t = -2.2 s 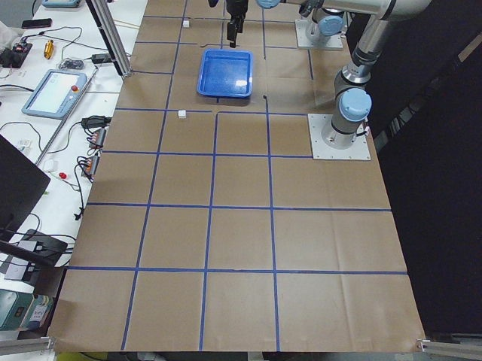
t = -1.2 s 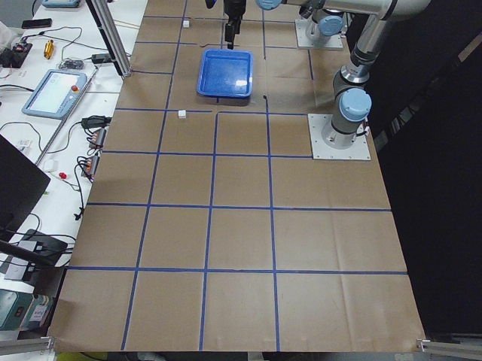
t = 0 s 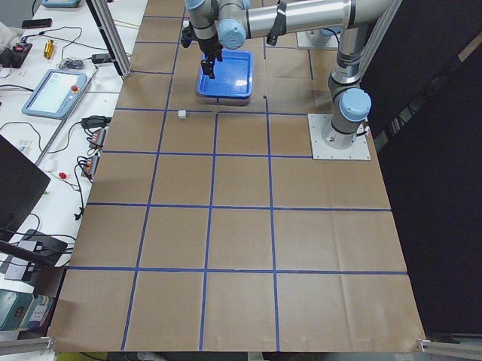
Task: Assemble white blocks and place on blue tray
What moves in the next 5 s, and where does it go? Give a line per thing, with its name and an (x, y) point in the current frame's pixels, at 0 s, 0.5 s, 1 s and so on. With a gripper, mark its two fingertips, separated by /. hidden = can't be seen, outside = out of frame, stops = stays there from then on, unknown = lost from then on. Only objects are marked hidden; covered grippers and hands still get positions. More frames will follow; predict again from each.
white block: (182, 114) (182, 114) (182, 114) (182, 114) (182, 114) (182, 114) (189, 100) (196, 84) (210, 77) (225, 72) (228, 74)
robot's left gripper: (213, 78)/(220, 62) (192, 91)/(204, 78) (180, 99)/(196, 91) (173, 106)/(192, 103) (174, 114)/(192, 112) (178, 117)/(191, 116) (180, 113)/(187, 113) (193, 90)/(200, 89) (216, 79)/(223, 78) (226, 75)/(232, 74) (226, 80)/(233, 79)
robot's right gripper: outside outside outside outside outside outside outside (195, 9)/(180, 8) (199, 20)/(184, 21) stops

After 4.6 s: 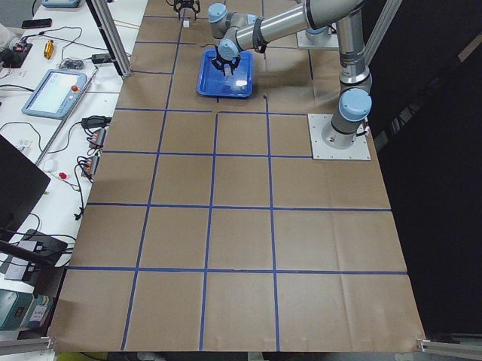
white block: (186, 23) (187, 23) (187, 23) (187, 21) (185, 16) hidden hidden hidden hidden hidden (227, 68)
robot's left gripper: (226, 75)/(232, 74) (226, 81)/(233, 80) (222, 78)/(231, 77) (215, 72)/(233, 71) (218, 71)/(236, 66) (226, 70)/(243, 60) (226, 72)/(235, 58) (224, 72)/(228, 58) (222, 73)/(225, 59) (221, 70)/(224, 56) (230, 61)/(233, 47)
robot's right gripper: (196, 22)/(182, 21) (197, 23)/(182, 22) (194, 24)/(185, 24) (191, 24)/(186, 23) (190, 18)/(184, 18) (192, 7)/(186, 7) (203, 12)/(197, 12) (215, 27)/(208, 27) (222, 47)/(216, 46) (230, 60)/(224, 59) (232, 68)/(225, 66)

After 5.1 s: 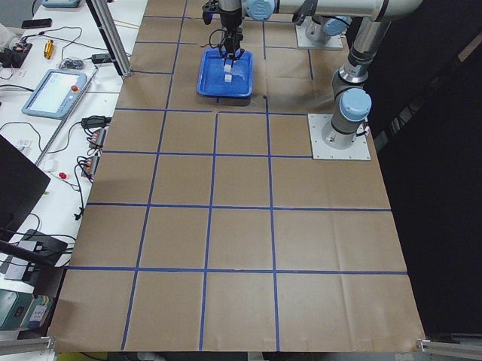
robot's left gripper: (232, 59)/(235, 45) (231, 52)/(234, 37) (228, 51)/(231, 37) stops
robot's right gripper: (232, 68)/(226, 67) (233, 70)/(227, 69) (234, 72)/(228, 71) (234, 72)/(228, 71) (234, 73)/(228, 72) (234, 74)/(228, 73) (234, 75)/(228, 74) (238, 74)/(226, 72) (235, 71)/(219, 68) (232, 67)/(216, 63) (228, 52)/(212, 48)

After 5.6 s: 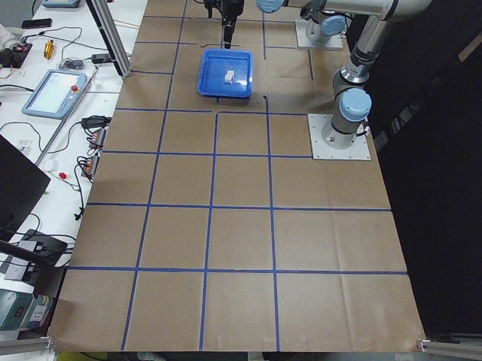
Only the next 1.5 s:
robot's right gripper: (224, 27)/(212, 20) (229, 6)/outside outside outside

